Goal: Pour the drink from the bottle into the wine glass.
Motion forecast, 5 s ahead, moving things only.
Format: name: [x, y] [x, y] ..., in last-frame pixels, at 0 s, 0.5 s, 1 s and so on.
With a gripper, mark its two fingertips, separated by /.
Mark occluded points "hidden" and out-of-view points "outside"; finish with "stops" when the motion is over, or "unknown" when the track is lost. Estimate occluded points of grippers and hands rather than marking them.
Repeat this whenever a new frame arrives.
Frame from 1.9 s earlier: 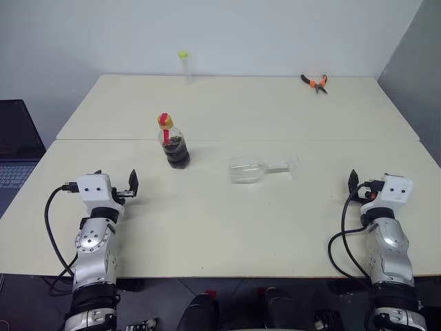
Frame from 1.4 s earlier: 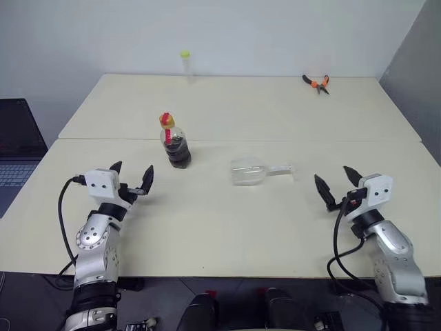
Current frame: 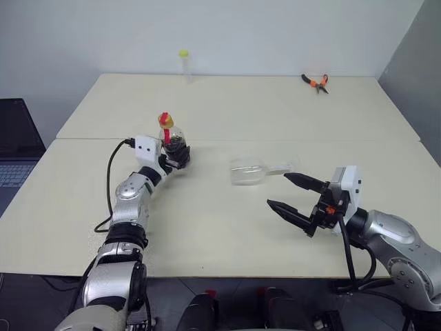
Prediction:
plastic bottle of dark drink: [174, 143] [176, 144] [199, 165] [248, 187] [260, 192] [262, 193] [263, 194] [265, 197] [269, 193] [272, 191] [272, 192]
yellow and red bottle cap: [165, 119] [169, 120] [196, 139] [256, 161] [271, 167] [274, 170] [276, 172] [281, 176] [285, 173] [288, 171] [290, 172]
left gripper: [161, 140]/[189, 146] [166, 139]/[191, 142] [193, 159]/[216, 166] [252, 180]/[264, 192] [265, 184]/[275, 198] [266, 185]/[276, 199] [267, 186]/[276, 200] [269, 191]/[278, 205] [273, 188]/[281, 202] stops
right gripper: [267, 200]/[283, 174] [264, 197]/[281, 171] [267, 197]/[286, 170] [263, 185]/[283, 158] [263, 180]/[279, 157] [266, 179]/[276, 160] [269, 177]/[273, 163] [277, 190]/[279, 167] [266, 179]/[288, 161] [271, 172]/[297, 159] [278, 175]/[293, 165]

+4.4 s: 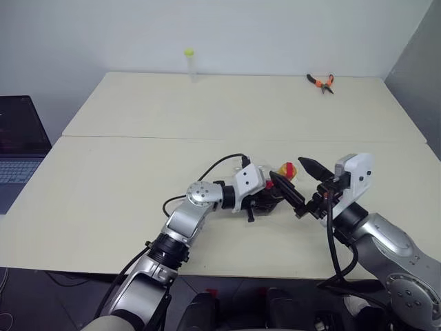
plastic bottle of dark drink: [271, 190] [272, 192] [272, 195] [272, 197] [274, 196] [275, 195] [276, 195] [277, 195] [278, 195] [279, 195] [281, 193]
yellow and red bottle cap: [288, 170] [289, 172] [289, 174] [289, 174] [292, 173] [292, 174] [293, 173] [294, 174] [295, 174] [295, 173] [298, 171]
left gripper: [276, 185]/[285, 198] [276, 187]/[285, 200] [275, 190]/[284, 203] [276, 191]/[285, 205] [278, 190]/[287, 203] [278, 190]/[287, 203] [278, 190]/[288, 203] [279, 190]/[289, 203] [280, 190]/[289, 203] [280, 190]/[289, 203] [283, 189]/[293, 202]
right gripper: [269, 171]/[298, 158] [276, 174]/[293, 164] [282, 178]/[289, 167] [281, 180]/[291, 162] [278, 176]/[301, 158] [302, 193]/[324, 174] [285, 177]/[309, 158] [288, 178]/[312, 160] [283, 181]/[306, 164] [284, 174]/[297, 164] [290, 168]/[299, 162]

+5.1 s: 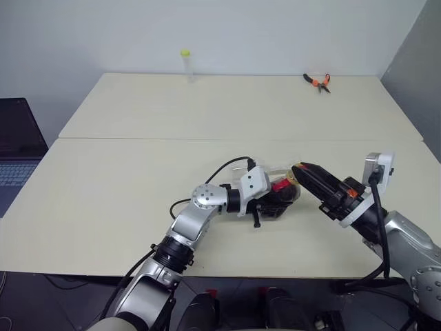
plastic bottle of dark drink: [282, 193] [281, 194] [284, 194] [280, 187] [237, 159] [191, 140] [169, 145] [161, 147] stops
yellow and red bottle cap: [298, 170] [330, 189] [341, 205] [341, 208] hidden hidden hidden hidden hidden [341, 208] [338, 208]
left gripper: [284, 189]/[294, 202] [283, 190]/[292, 203] [286, 189]/[295, 202] [282, 182]/[292, 195] [233, 155]/[251, 162] [181, 135]/[205, 137] [159, 139]/[182, 140] [145, 151]/[171, 152] [132, 176]/[162, 177] [197, 181]/[221, 194] [212, 171]/[234, 188]
right gripper: [291, 168]/[300, 162] [320, 189]/[330, 182] [331, 202]/[342, 198] [326, 217]/[348, 207] [288, 207]/[306, 182] [244, 185]/[259, 153] [225, 182]/[240, 150] [222, 185]/[238, 153] [237, 196]/[253, 165] [279, 185]/[296, 161] [271, 177]/[277, 155]

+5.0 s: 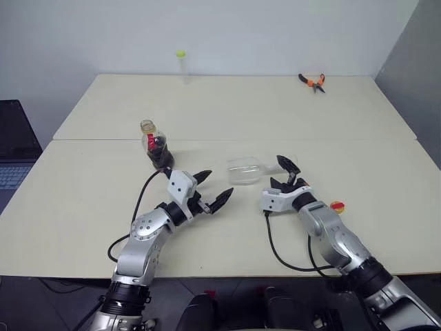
clear wine glass: [258, 170] [265, 161] [272, 152] [269, 140] [255, 143] [257, 143] [260, 144] stops
left gripper: [212, 171]/[234, 188] [212, 169]/[234, 184] [212, 166]/[235, 181] [211, 153]/[234, 171] [209, 140]/[232, 161] [204, 143]/[224, 168] [203, 142]/[223, 168] [190, 151]/[213, 173] [169, 163]/[197, 178] [151, 165]/[182, 171] [150, 152]/[181, 156]
right gripper: [271, 177]/[277, 155] [276, 169]/[283, 153] [281, 160]/[288, 152] [269, 152]/[278, 149] [247, 155]/[258, 155] [243, 168]/[261, 158] [250, 179]/[270, 165] [256, 189]/[274, 171] [261, 197]/[278, 173] [262, 201]/[279, 171] [260, 201]/[278, 171]

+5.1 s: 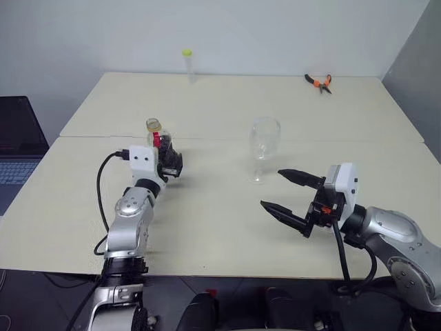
plastic bottle of dark drink: [161, 147] [161, 147] [163, 146] [183, 124] [227, 104] [236, 105] [236, 104] [236, 102] [237, 99] [238, 98] [238, 95]
left gripper: [150, 150]/[181, 153] [152, 148]/[182, 151] [152, 144]/[173, 145] [173, 122]/[193, 125] [219, 100]/[233, 112] [232, 96]/[238, 115] [235, 94]/[234, 114] [236, 91]/[233, 112] [237, 88]/[232, 108] [238, 87]/[232, 107] [238, 85]/[232, 104]
right gripper: [260, 201]/[278, 171] [256, 201]/[272, 169] [256, 201]/[273, 170] [260, 188]/[280, 162] [261, 159]/[288, 140] [256, 153]/[284, 136] [252, 156]/[279, 139] [255, 155]/[283, 139] stops

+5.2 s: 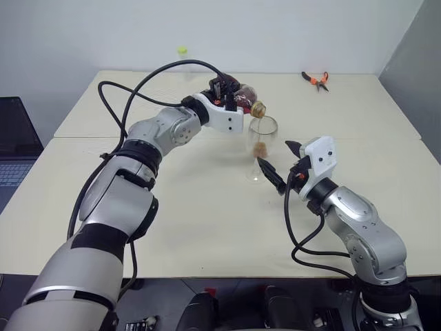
plastic bottle of dark drink: [238, 94] [240, 95] [240, 94] [239, 94] [239, 93] [239, 93] [239, 93] [238, 92] [230, 94] [196, 125] [176, 143]
left gripper: [238, 84]/[232, 103] [240, 84]/[233, 104] [240, 83]/[232, 103] [238, 83]/[231, 103] [238, 82]/[231, 102] [238, 82]/[231, 102] [238, 82]/[231, 102] [235, 81]/[232, 102] [219, 88]/[230, 104] [185, 122]/[202, 129] [165, 142]/[185, 143]
right gripper: [257, 157]/[285, 141] [256, 158]/[284, 142] [256, 158]/[284, 143] [256, 158]/[283, 143] [256, 159]/[283, 143] [256, 159]/[283, 143] [256, 159]/[283, 143] [255, 160]/[282, 145] [253, 167]/[279, 149] [243, 173]/[266, 149] [237, 177]/[258, 148]

